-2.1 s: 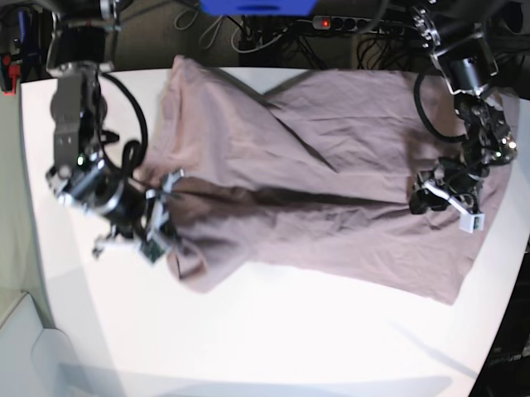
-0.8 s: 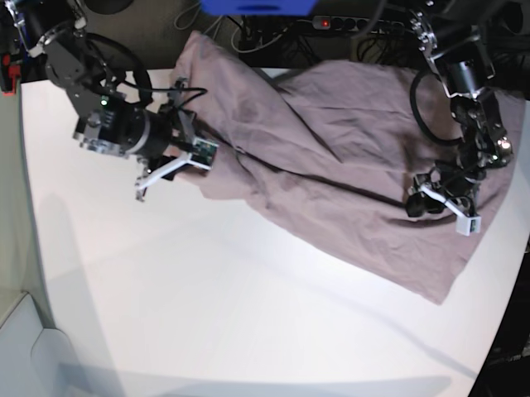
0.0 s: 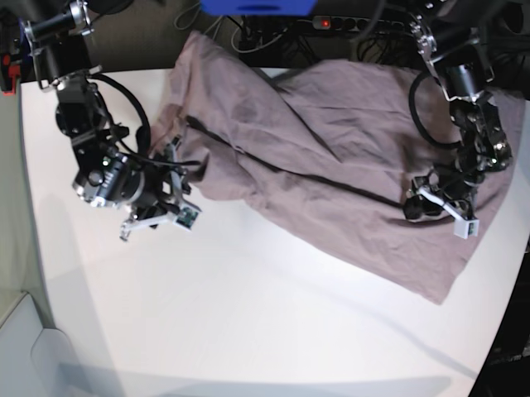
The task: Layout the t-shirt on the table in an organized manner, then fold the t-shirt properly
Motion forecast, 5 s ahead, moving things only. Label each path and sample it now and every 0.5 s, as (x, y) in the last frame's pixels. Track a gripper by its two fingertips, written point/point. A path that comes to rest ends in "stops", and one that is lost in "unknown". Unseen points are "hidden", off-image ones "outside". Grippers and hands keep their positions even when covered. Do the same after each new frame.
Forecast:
mauve t-shirt: (348, 158) (348, 158) (347, 158) (335, 165) (324, 171) (322, 172) (326, 171) stops
robot's left gripper: (424, 210)/(406, 212) (424, 210)/(406, 212) (424, 209)/(406, 212) (424, 209)/(406, 211) (424, 208)/(406, 210) (424, 207)/(406, 210) (437, 201)/(420, 204) (468, 190)/(452, 196) (465, 208)/(448, 214) (475, 235)/(460, 243) (456, 235)/(439, 242)
robot's right gripper: (189, 191)/(179, 207) (218, 153)/(211, 170) (223, 171)/(222, 173) (212, 283)/(211, 284) (224, 305)/(223, 306) (200, 344)/(193, 347) (193, 276)/(183, 281) (195, 238)/(186, 243) (155, 244)/(146, 248) (160, 277)/(149, 281) (202, 220)/(199, 222)

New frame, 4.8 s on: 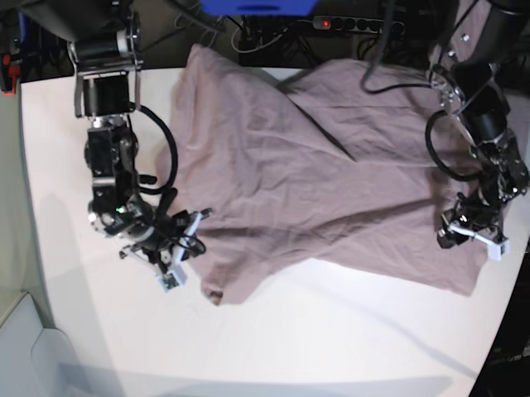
mauve t-shirt: (330, 170) (330, 171) (280, 186) (280, 186) (284, 191) (280, 207) (275, 216) stops
robot's left gripper: (458, 238)/(442, 245) (459, 232)/(442, 238) (462, 233)/(448, 242) (462, 211)/(446, 216) (466, 178)/(448, 182) (437, 222)/(421, 228) (493, 221)/(476, 227) (474, 181)/(454, 184) (460, 162)/(442, 167) (449, 166)/(431, 170) (450, 164)/(432, 168)
robot's right gripper: (200, 250)/(190, 254) (177, 229)/(176, 229) (112, 268)/(111, 268) (102, 279)/(101, 279) (144, 185)/(143, 185) (141, 244)/(140, 244) (101, 266)/(100, 266) (84, 165)/(81, 166) (114, 133)/(96, 137) (107, 136)/(83, 139) (108, 161)/(90, 164)

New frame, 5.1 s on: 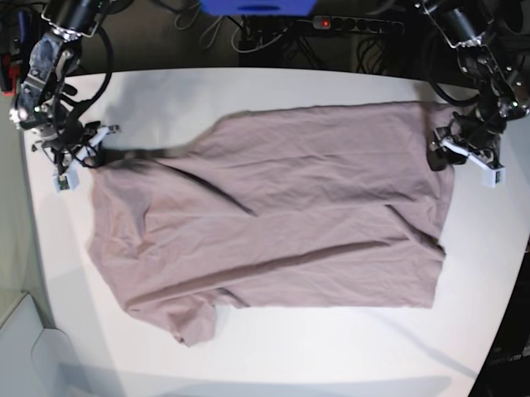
mauve t-shirt: (275, 217) (281, 219) (292, 220) (297, 220) (298, 220) (298, 220) (295, 222) (293, 223) (294, 237) (274, 234) (265, 223)
robot's left gripper: (450, 163)/(432, 167) (450, 160)/(432, 164) (450, 154)/(432, 158) (450, 152)/(432, 155) (448, 152)/(430, 156) (447, 154)/(429, 158) (447, 155)/(429, 159) (447, 155)/(429, 159) (443, 160)/(424, 164) (440, 166)/(422, 170) (441, 166)/(423, 170)
robot's right gripper: (103, 163)/(94, 164) (95, 218)/(93, 219) (161, 259)/(160, 261) (217, 264)/(210, 275) (193, 276)/(176, 293) (186, 225)/(167, 240) (169, 234)/(150, 248) (159, 235)/(157, 237) (126, 274)/(124, 275) (84, 219)/(83, 220) (101, 168)/(92, 186)

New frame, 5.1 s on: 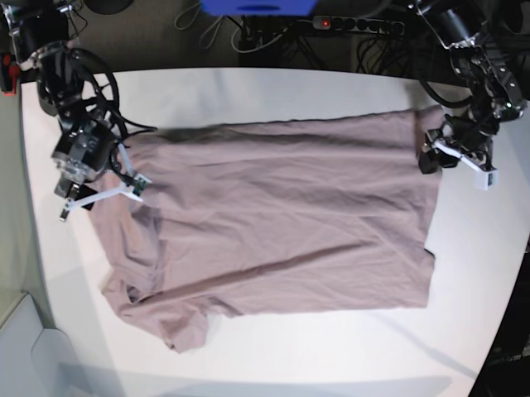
mauve t-shirt: (263, 221) (263, 219) (263, 219) (263, 219) (265, 224) (275, 225) (277, 226) (277, 226) (276, 227) (262, 214) (247, 198)
robot's left gripper: (443, 166)/(425, 170) (475, 172)/(456, 176) (450, 182)/(430, 186) (422, 167)/(403, 170) (425, 166)/(406, 170) (425, 163)/(406, 167) (425, 165)/(406, 169) (424, 170)/(406, 174) (424, 170)/(406, 174) (425, 175)/(406, 178) (431, 199)/(411, 201)
robot's right gripper: (100, 165)/(87, 190) (99, 124)/(82, 148) (125, 126)/(104, 144) (120, 137)/(119, 138) (113, 183)/(112, 184) (187, 234)/(186, 236) (188, 216)/(170, 242) (185, 177)/(165, 198) (185, 189)/(183, 190) (146, 132)/(145, 133) (148, 123)/(146, 124)

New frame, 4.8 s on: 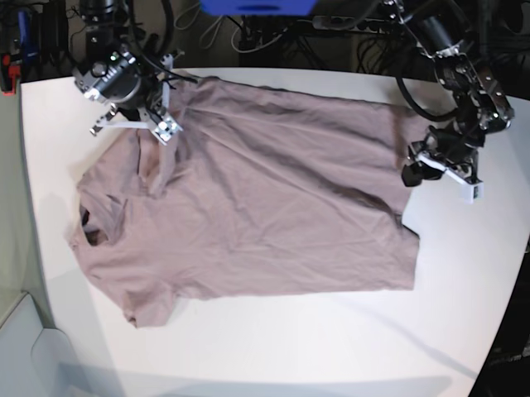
mauve t-shirt: (247, 197) (247, 200) (245, 202) (250, 205) (251, 202) (247, 191) (246, 189) (246, 189) (252, 188) (285, 182) (291, 180)
robot's left gripper: (425, 180)/(406, 184) (375, 216)/(354, 213) (349, 199)/(331, 197) (384, 197)/(366, 198) (392, 196)/(375, 198) (394, 197)/(376, 198) (397, 196)/(380, 197) (399, 196)/(381, 197) (402, 192)/(383, 193) (435, 169)/(415, 170) (450, 195)/(428, 195)
robot's right gripper: (156, 108)/(155, 109) (144, 124)/(143, 125) (145, 116)/(143, 117) (137, 110)/(136, 111) (148, 73)/(147, 74) (228, 36)/(227, 38) (188, 47)/(186, 48) (172, 46)/(158, 58) (94, 97)/(75, 106) (123, 176)/(105, 185) (162, 194)/(149, 203)

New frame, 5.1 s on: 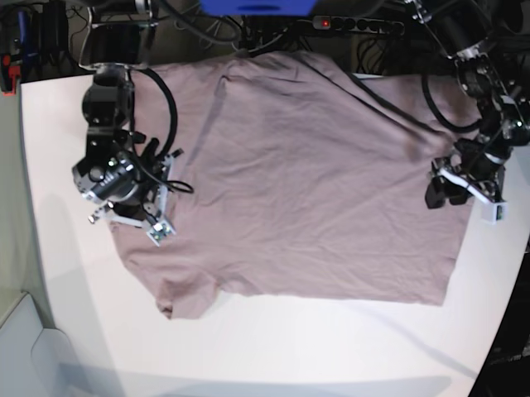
mauve t-shirt: (291, 180) (291, 180) (291, 180) (291, 180) (291, 180) (291, 180) (291, 180) (289, 180) (282, 178) stops
robot's left gripper: (448, 204)/(427, 206) (414, 213)/(395, 216) (413, 214)/(395, 217) (416, 210)/(397, 213) (416, 211)/(397, 213) (416, 210)/(397, 213) (415, 210)/(396, 212) (416, 210)/(397, 213) (414, 211)/(396, 214) (425, 239)/(406, 242) (434, 191)/(413, 190)
robot's right gripper: (162, 193)/(150, 202) (154, 192)/(141, 201) (147, 193)/(130, 204) (132, 194)/(132, 194) (137, 196)/(120, 207) (163, 198)/(141, 212) (158, 200)/(156, 202) (119, 189)/(116, 191) (102, 149)/(77, 168) (124, 177)/(111, 187) (146, 166)/(145, 166)

